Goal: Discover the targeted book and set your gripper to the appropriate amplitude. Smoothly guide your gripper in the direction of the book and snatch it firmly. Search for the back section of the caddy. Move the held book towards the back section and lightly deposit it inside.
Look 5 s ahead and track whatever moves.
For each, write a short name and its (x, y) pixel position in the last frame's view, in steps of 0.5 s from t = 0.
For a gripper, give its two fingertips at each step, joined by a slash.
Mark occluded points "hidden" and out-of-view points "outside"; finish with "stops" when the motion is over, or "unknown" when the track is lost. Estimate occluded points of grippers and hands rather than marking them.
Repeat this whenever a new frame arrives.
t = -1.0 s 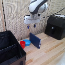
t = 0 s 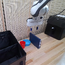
dark blue book: (35, 40) (35, 40) (35, 40) (35, 40) (35, 40) (33, 38) (33, 32) (34, 28) (35, 24) (36, 20) (36, 18)
gripper: (37, 29)/(32, 30) (37, 32)/(32, 33) (37, 35)/(32, 36) (37, 37)/(32, 39) (35, 38)/(33, 38) (34, 36)/(33, 37) (33, 29)/(32, 30) (35, 25)/(33, 25) (37, 21)/(35, 21) (38, 18)/(37, 17) (38, 16)/(37, 16)

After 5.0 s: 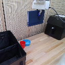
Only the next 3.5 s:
dark blue book: (36, 18) (32, 17) (24, 19) (17, 18) (9, 17) (2, 22) (1, 31) (3, 35)
gripper: (38, 16)/(37, 16) (35, 16)/(34, 16) (27, 19)/(26, 18) (20, 16)/(19, 16) (11, 13)/(10, 13) (3, 20)/(2, 19) (1, 29)/(1, 29) (5, 33)/(3, 32)

